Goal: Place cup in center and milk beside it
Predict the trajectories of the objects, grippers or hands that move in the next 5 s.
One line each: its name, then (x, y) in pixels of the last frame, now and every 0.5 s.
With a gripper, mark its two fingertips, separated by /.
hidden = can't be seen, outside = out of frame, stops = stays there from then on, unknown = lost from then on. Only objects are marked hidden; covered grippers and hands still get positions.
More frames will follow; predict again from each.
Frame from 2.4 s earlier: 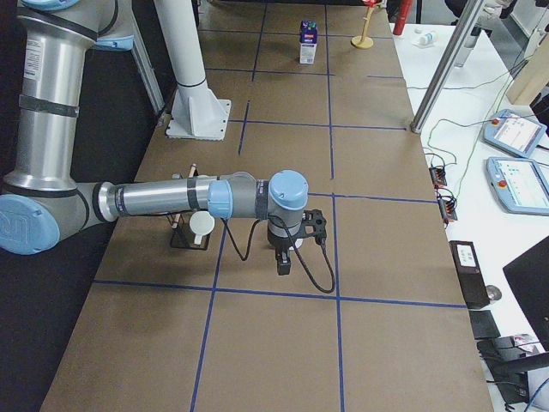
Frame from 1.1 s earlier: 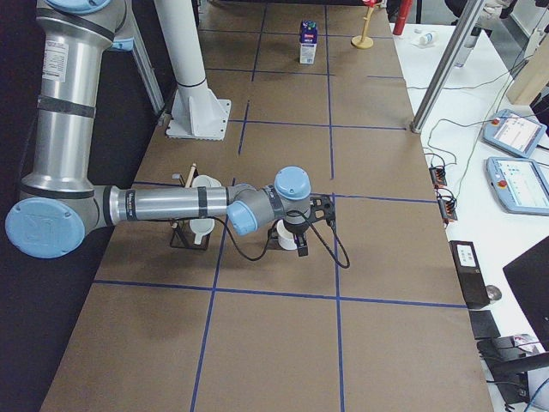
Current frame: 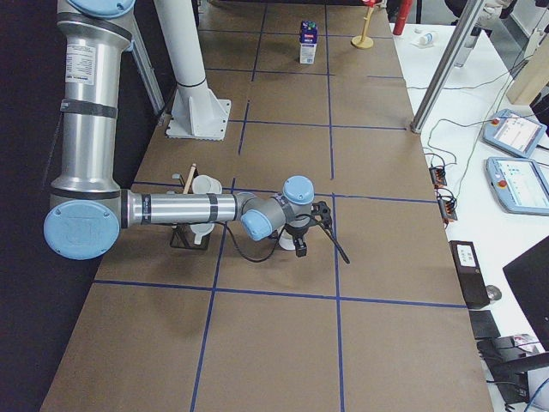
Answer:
white mug with dark handle: (288, 235) (291, 235) (302, 204) (318, 153) (321, 132) (317, 125) stops
robot's right gripper: (292, 232)/(298, 254) (296, 240)/(297, 245) (312, 218)/(312, 219) (327, 164)/(328, 165) (329, 134)/(330, 135) (323, 129)/(324, 130) (319, 129)/(320, 130) (323, 119)/(327, 129) (347, 118)/(350, 134) (355, 162)/(358, 183) (325, 235)/(330, 262)

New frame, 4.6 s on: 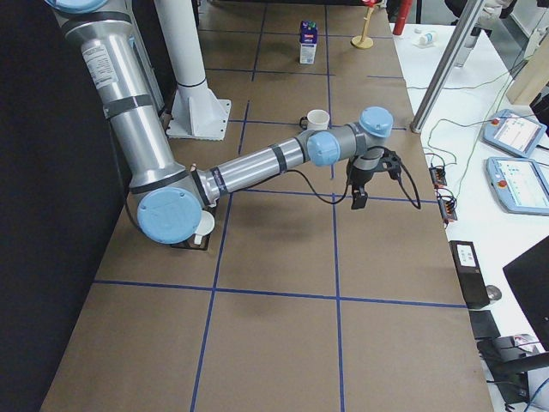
blue and white milk carton: (308, 42) (308, 42) (308, 42) (308, 42) (308, 42) (308, 42) (308, 42) (308, 44) (311, 51) (314, 61) (317, 71)
robot's left gripper: outside outside outside outside/(318, 1) (316, 12)/(315, 18) (313, 19)/(312, 27) (309, 26)/(308, 34) (308, 31)/(307, 36) (313, 32)/(312, 35) (318, 42)/(318, 46) (319, 69)/(319, 74)
robot's right gripper: (351, 176)/(356, 198) (315, 247)/(319, 275) (274, 261)/(274, 292) stops

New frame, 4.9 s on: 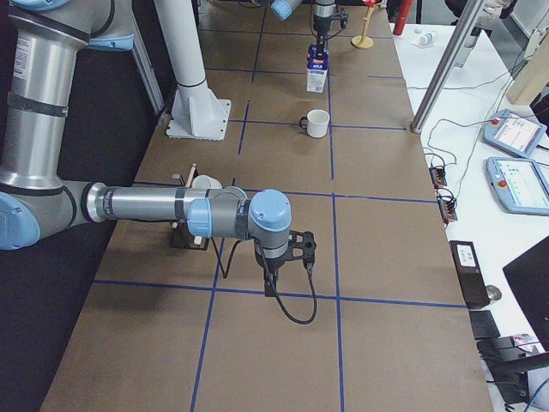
blue and white milk carton: (317, 69) (317, 79) (317, 89) (317, 99) stops
robot's left gripper: (319, 63)/(319, 68) (318, 84)/(318, 89) (319, 88)/(319, 94) (320, 79)/(320, 90) (324, 55)/(324, 66) (329, 22)/(324, 30) outside/(313, 7) outside/(295, 3) stops

